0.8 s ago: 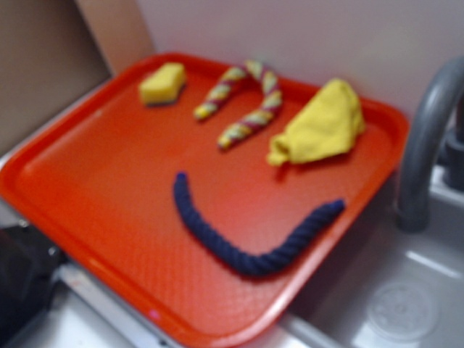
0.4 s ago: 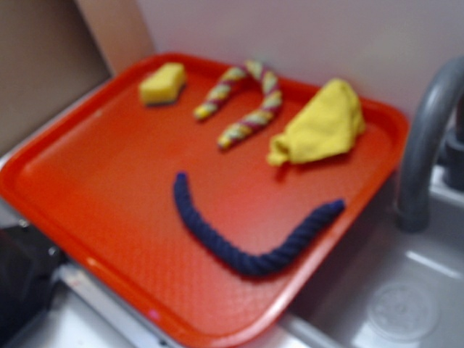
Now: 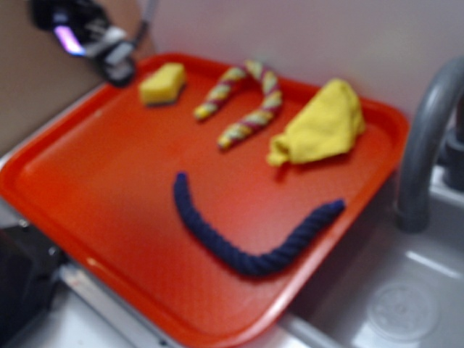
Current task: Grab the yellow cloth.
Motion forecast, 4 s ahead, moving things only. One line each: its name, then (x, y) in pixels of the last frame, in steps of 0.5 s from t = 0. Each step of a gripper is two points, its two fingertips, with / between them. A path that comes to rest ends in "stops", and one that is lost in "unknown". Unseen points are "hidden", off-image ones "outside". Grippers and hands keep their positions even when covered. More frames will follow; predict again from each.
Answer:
yellow cloth: (323, 127) (323, 127) (323, 127) (323, 127) (323, 127) (323, 127) (285, 107) (238, 82) (191, 57)
black robot gripper: (44, 23)/(123, 80) (113, 49)/(185, 96) (154, 65)/(222, 106) (154, 65)/(222, 106) (225, 88)/(284, 130) (286, 110)/(333, 146) (255, 95)/(291, 121) (205, 70)/(231, 86) (156, 46)/(172, 52)

